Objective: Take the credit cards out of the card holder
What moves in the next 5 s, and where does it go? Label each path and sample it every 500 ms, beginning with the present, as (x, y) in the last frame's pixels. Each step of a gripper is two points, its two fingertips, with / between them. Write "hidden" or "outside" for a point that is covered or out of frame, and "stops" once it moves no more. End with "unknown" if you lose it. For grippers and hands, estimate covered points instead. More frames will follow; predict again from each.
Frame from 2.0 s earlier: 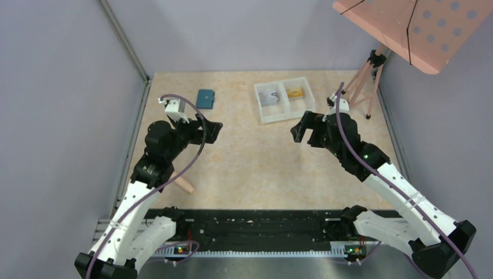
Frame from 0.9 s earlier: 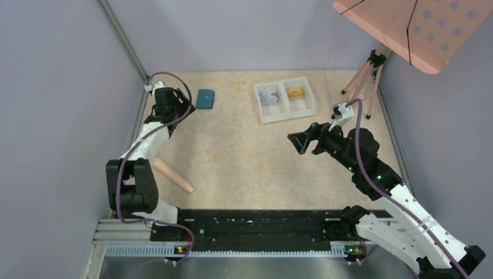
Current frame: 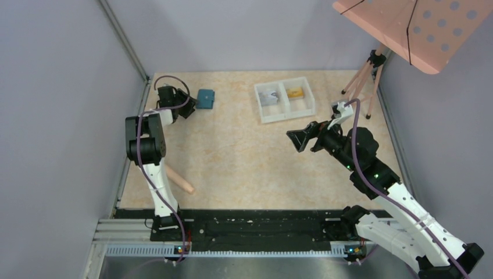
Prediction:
teal card holder: (205, 99) (206, 98) (208, 102) (218, 121) (242, 154) (249, 168) (251, 170) (255, 170) stops
robot's left gripper: (194, 109)/(199, 101) (196, 106)/(198, 104) (197, 107)/(197, 107) (207, 127)/(207, 127) (230, 163)/(230, 163) (233, 176)/(237, 172) (235, 176)/(241, 173) (252, 182)/(256, 180) (224, 166)/(230, 164) (213, 170)/(218, 168) (216, 173)/(221, 170)
robot's right gripper: (288, 131)/(306, 126) (289, 131)/(307, 125) (292, 129)/(311, 125) (292, 132)/(310, 130) (290, 145)/(307, 145) (288, 153)/(303, 154) (286, 155)/(295, 157) (280, 162)/(287, 163) (263, 165)/(271, 165) (255, 167)/(262, 166) (260, 167)/(260, 167)

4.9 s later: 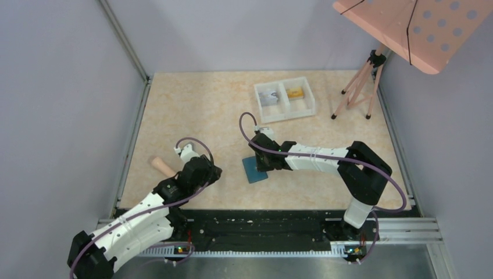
robot's left gripper: (215, 173)/(220, 170) (221, 176)/(226, 173) (230, 180)/(236, 177) (237, 177)/(242, 175) (223, 167)/(228, 164) (221, 170)/(226, 167) (224, 174)/(229, 171) (227, 172)/(234, 169) (230, 168)/(240, 164) (232, 167)/(243, 164) (234, 168)/(246, 165)

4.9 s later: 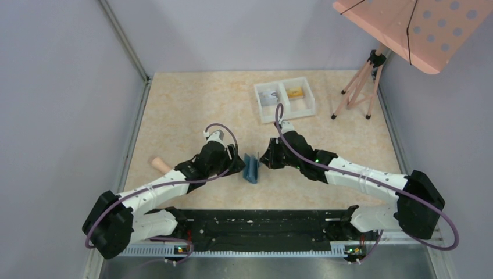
teal card holder: (251, 169) (249, 170) (261, 170) (265, 170) (268, 170) (270, 170) (271, 170) (270, 170) stops
robot's left gripper: (234, 168)/(246, 165) (235, 171)/(246, 168) (235, 171)/(244, 168) (240, 172)/(249, 170) (251, 170)/(254, 169) (255, 170)/(255, 170) (256, 169)/(256, 169) (255, 170)/(255, 170) (255, 170)/(255, 170) stops
robot's right gripper: (261, 159)/(261, 159) (273, 161)/(273, 161) (286, 170)/(286, 170) (285, 170)/(285, 170) (283, 168)/(287, 168) (277, 159)/(282, 159) (262, 164)/(271, 165) (260, 171)/(270, 171) (264, 172)/(270, 172) (259, 172)/(267, 172) (258, 175)/(264, 175)

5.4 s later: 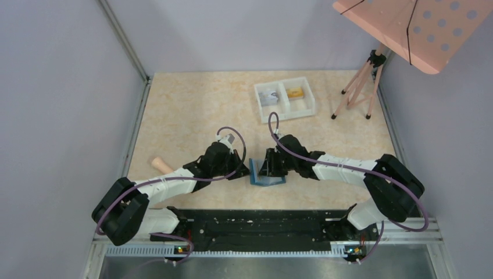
robot's right gripper: (259, 174)/(264, 175) (263, 173)/(270, 173) (264, 172)/(272, 172) (264, 171)/(274, 171) (263, 170)/(277, 169) (261, 170)/(276, 167) (271, 168)/(283, 166) (266, 164)/(271, 163) (267, 162)/(277, 161) (257, 161)/(261, 161) (268, 168)/(272, 168)

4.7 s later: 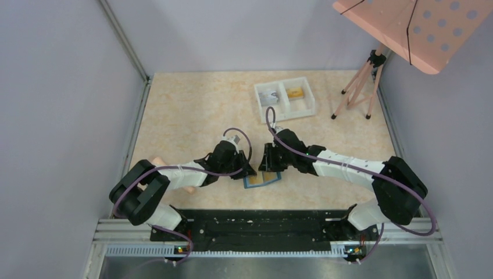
robot's left gripper: (253, 174)/(256, 173) (254, 174)/(256, 174) (255, 174)/(259, 172) (263, 171)/(267, 170) (264, 171)/(267, 170) (266, 171)/(266, 171) (265, 172)/(265, 172) (262, 173)/(262, 173) stops
robot's right gripper: (259, 169)/(263, 168) (272, 169)/(276, 169) (274, 171)/(277, 171) stops

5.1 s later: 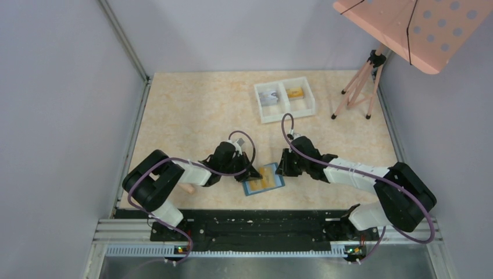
yellow credit card: (266, 177) (264, 177) (261, 176) (255, 174) (248, 158) (252, 148) (248, 146) (256, 149) (255, 163) (256, 167) (253, 158)
robot's left gripper: (262, 177)/(262, 177) (261, 176)/(261, 176) (257, 175)/(257, 175) (251, 173)/(251, 173) (245, 158)/(245, 158) (248, 149)/(248, 149) (244, 148)/(244, 148) (232, 146)/(243, 143) (241, 153)/(251, 155) (249, 158)/(249, 158) (246, 147)/(246, 147)
robot's right gripper: (276, 172)/(278, 172) (272, 171)/(274, 171) (274, 174)/(275, 174) (274, 173)/(276, 173) (269, 160)/(272, 161) (260, 154)/(264, 155) (257, 153)/(258, 154) (265, 155)/(265, 155) (266, 167)/(266, 167) (267, 170)/(267, 170) (265, 155)/(269, 156)

